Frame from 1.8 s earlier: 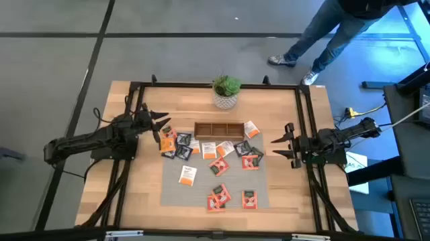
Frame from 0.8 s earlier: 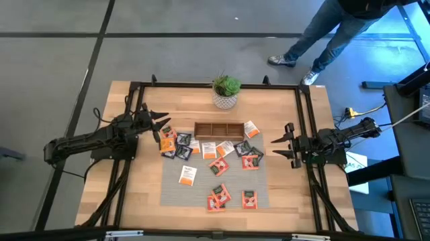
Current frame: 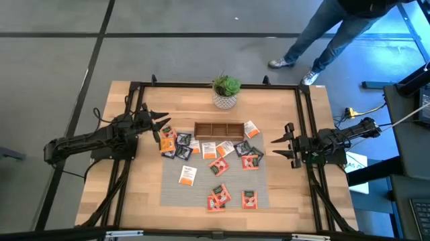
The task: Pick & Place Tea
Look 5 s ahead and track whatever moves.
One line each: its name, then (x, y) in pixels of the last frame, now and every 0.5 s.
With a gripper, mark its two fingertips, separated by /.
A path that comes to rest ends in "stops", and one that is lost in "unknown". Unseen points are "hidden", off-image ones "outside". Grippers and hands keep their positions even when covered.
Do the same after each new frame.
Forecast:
robot's left gripper: (169, 114)/(171, 118) (169, 114)/(171, 118) (169, 114)/(171, 118) (169, 114)/(171, 118) (169, 114)/(171, 118) (170, 115)/(171, 118) (179, 129)/(178, 131) (213, 146)/(213, 146) (237, 161)/(237, 161) (243, 166)/(243, 166) (242, 165)/(242, 165)
robot's right gripper: (272, 151)/(271, 142) (272, 151)/(271, 142) (272, 151)/(271, 142) (273, 151)/(271, 143) (273, 152)/(270, 143) (268, 147)/(267, 139) (260, 146)/(261, 141) (252, 159)/(254, 155) (256, 163)/(261, 161) (256, 163)/(261, 161) (250, 166)/(255, 164)

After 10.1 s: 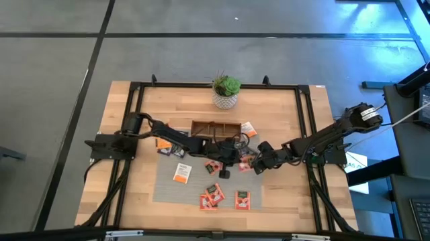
red tea packet: (247, 162) (247, 149) (239, 127) (235, 124) (231, 126) stops
robot's left gripper: (241, 161)/(241, 162) (224, 153)/(224, 153) (207, 147)/(207, 147) (202, 149)/(202, 149) (202, 147)/(202, 147) (202, 147)/(202, 147) (202, 147)/(202, 147) (205, 154)/(205, 155) (217, 156)/(217, 156) (234, 162)/(234, 162) (245, 160)/(245, 160)
robot's right gripper: (253, 165)/(253, 165) (257, 146)/(257, 146) (248, 124)/(248, 124) (238, 122)/(238, 122) (239, 122)/(239, 122) (238, 122)/(238, 122) (238, 122)/(238, 121) (243, 145)/(244, 144) (243, 153)/(246, 147) (248, 153)/(252, 147) (253, 155)/(258, 149)

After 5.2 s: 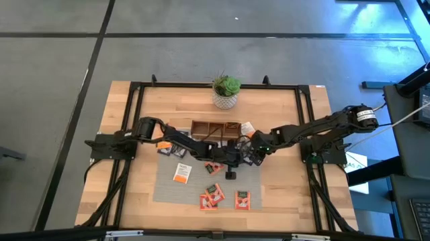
dark purple tea packet: (249, 156) (249, 156) (249, 157) (249, 157) (245, 141) (232, 126) (217, 121) (213, 124) (214, 126) stops
robot's left gripper: (244, 162)/(244, 162) (244, 162)/(244, 162) (243, 162)/(243, 162) (242, 161)/(242, 161) (234, 139)/(234, 139) (197, 132)/(197, 133) (188, 127)/(188, 127) stops
robot's right gripper: (254, 155)/(259, 150) (250, 156)/(254, 152) (252, 158)/(254, 157) (253, 157)/(253, 156) (252, 143)/(253, 143) (234, 128)/(234, 128) (218, 118)/(218, 118) (217, 121)/(217, 120) stops

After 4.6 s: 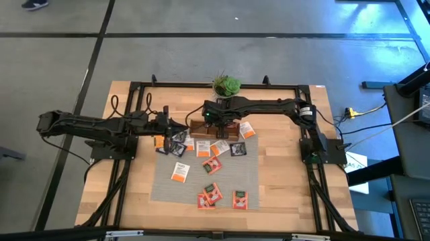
robot's left gripper: (188, 127)/(188, 128) (188, 128)/(188, 128) (188, 128)/(188, 128) (191, 132)/(191, 132) (214, 145)/(214, 145) (230, 152)/(230, 152) stops
robot's right gripper: (218, 122)/(218, 122) (218, 124)/(218, 123) (219, 123)/(219, 118) (231, 138)/(232, 133) (243, 150)/(246, 148) (241, 152)/(246, 148) (240, 152)/(245, 149) (240, 153)/(246, 150) (239, 153)/(245, 150) stops

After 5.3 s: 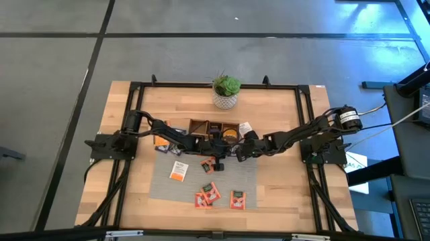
dark purple tea packet: (234, 150) (235, 152) (240, 155) (227, 146) (223, 151) stops
robot's left gripper: (230, 153)/(230, 153) (231, 152)/(231, 152) (214, 134)/(214, 135) (195, 128)/(195, 128) (191, 130)/(191, 130) (203, 148)/(203, 148) (213, 154)/(213, 154) (214, 156)/(214, 156) stops
robot's right gripper: (241, 152)/(242, 152) (242, 150)/(242, 150) (240, 148)/(240, 148) (233, 127)/(233, 127) (226, 123)/(226, 123) (225, 143)/(225, 143) (228, 153)/(228, 152) (225, 155)/(230, 150) (224, 153)/(229, 148) (224, 155)/(228, 151) (224, 155)/(227, 153)

